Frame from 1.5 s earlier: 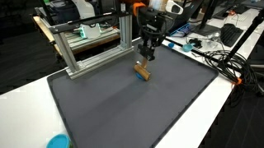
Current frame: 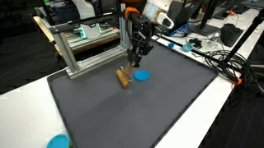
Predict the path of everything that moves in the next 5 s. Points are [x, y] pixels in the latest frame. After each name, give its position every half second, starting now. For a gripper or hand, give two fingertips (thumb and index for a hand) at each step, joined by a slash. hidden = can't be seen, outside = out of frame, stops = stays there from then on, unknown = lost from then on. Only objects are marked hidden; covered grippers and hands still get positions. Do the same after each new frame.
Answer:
wooden roller with handle: [125, 75] [134, 60] [144, 45] [151, 33] [154, 36] [151, 37] [147, 37] [140, 38] [127, 38] [120, 36] [117, 31]
human hand: outside outside outside outside outside [159, 16]/[159, 18] [155, 14]/[155, 16] [154, 13]/[155, 16] stops
gripper: [137, 60]/[133, 55] [152, 52]/[147, 48] [161, 25]/[156, 22] [154, 10]/[149, 8] [155, 12]/[152, 10] [153, 11]/[153, 10] [147, 12]/[149, 11] [139, 14]/[143, 12] [121, 13]/[128, 12] [116, 13]/[123, 12] [110, 6]/[118, 5]

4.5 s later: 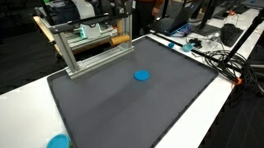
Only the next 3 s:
wooden roller with handle: [120, 36] [117, 31] [116, 31] stops
gripper: [115, 12]/[122, 12] [110, 6]/[118, 5] [111, 9]/[118, 8] [109, 10]/[116, 9] [108, 9]/[115, 8] [107, 8]/[116, 7] outside

